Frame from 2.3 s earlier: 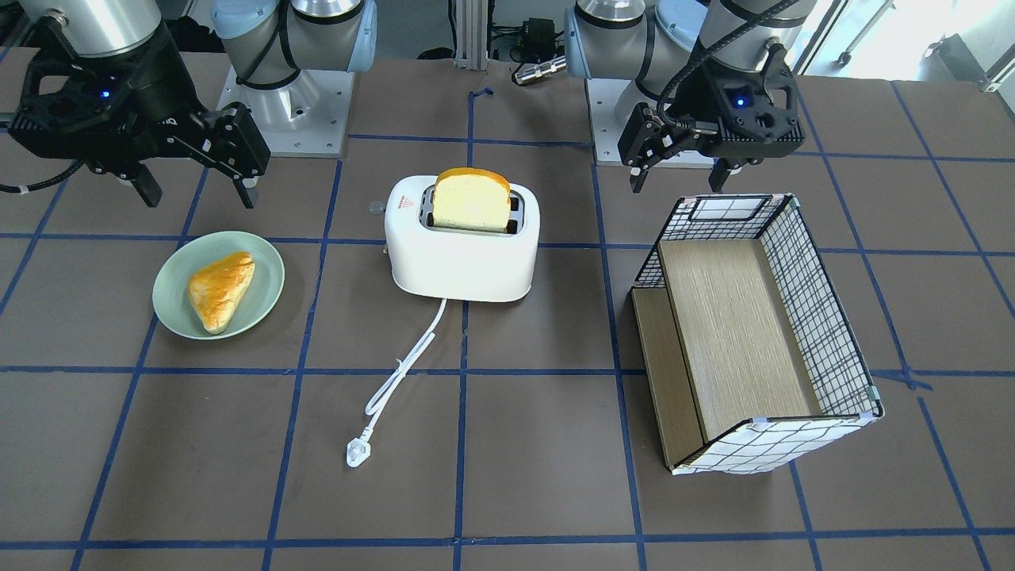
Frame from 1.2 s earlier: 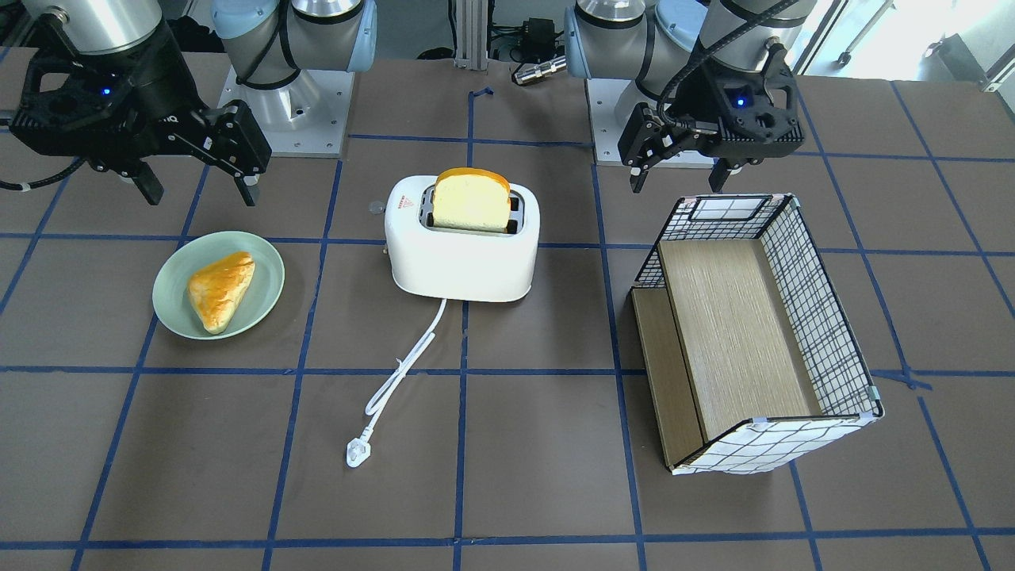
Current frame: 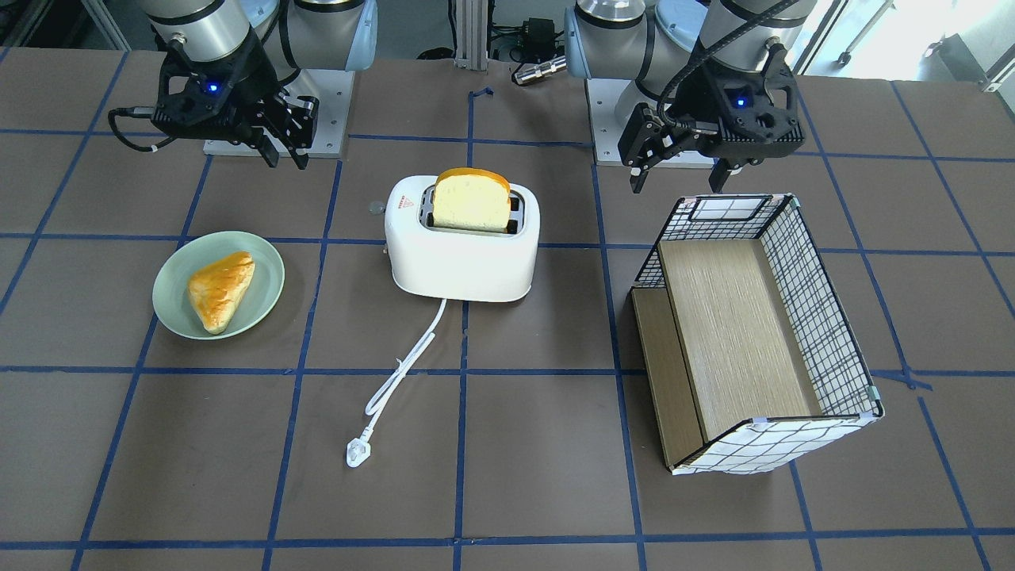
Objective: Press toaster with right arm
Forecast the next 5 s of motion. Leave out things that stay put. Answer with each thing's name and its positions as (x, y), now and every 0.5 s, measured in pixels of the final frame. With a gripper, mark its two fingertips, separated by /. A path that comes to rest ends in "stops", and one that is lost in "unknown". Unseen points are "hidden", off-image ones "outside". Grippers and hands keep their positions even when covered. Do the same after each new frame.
bread slice with orange crust: (471, 203) (471, 203) (471, 203) (471, 203) (471, 203) (471, 203) (471, 208) (471, 214) (471, 221) (471, 226) (470, 230)
robot's right gripper: (307, 164)/(270, 162) (303, 158)/(303, 158) (341, 169)/(341, 169) (358, 193)/(358, 193) (367, 210)/(366, 210) (375, 209)/(374, 209) (377, 205)/(376, 205) (378, 211)/(378, 211) (372, 221)/(372, 221) (371, 227)/(371, 227) (372, 230)/(372, 230)

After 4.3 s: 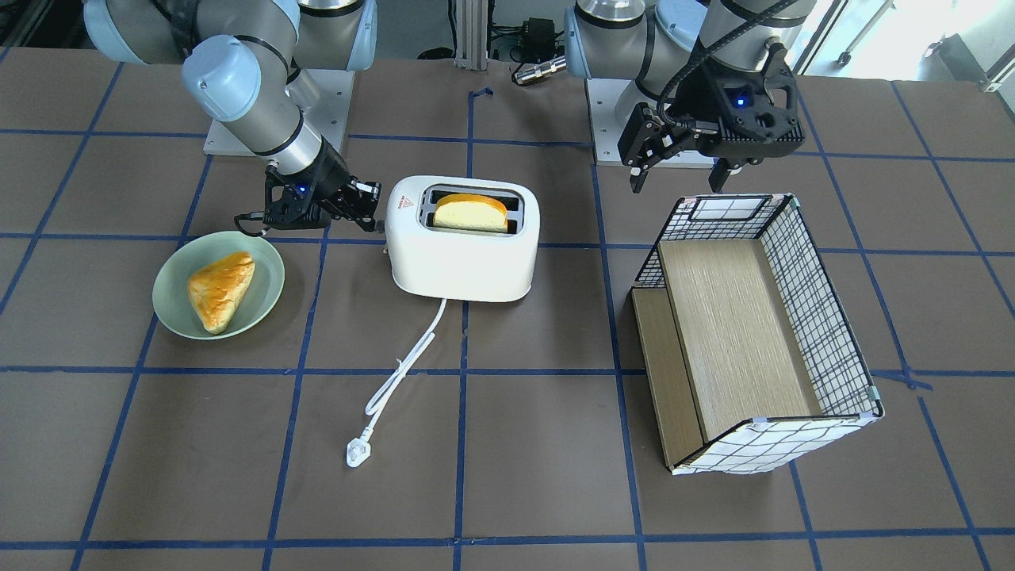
bread slice with orange crust: (471, 225) (470, 229) (470, 229) (473, 217) (475, 205) stops
robot's right gripper: (370, 226)/(370, 226) (372, 229)/(372, 229) (367, 232)/(367, 232) (322, 237)/(322, 237) (291, 236)/(290, 236) (263, 209)/(262, 208) (249, 193)/(249, 193) (237, 215)/(202, 214) (256, 218)/(167, 216) (260, 211)/(171, 210) (252, 213)/(162, 212)

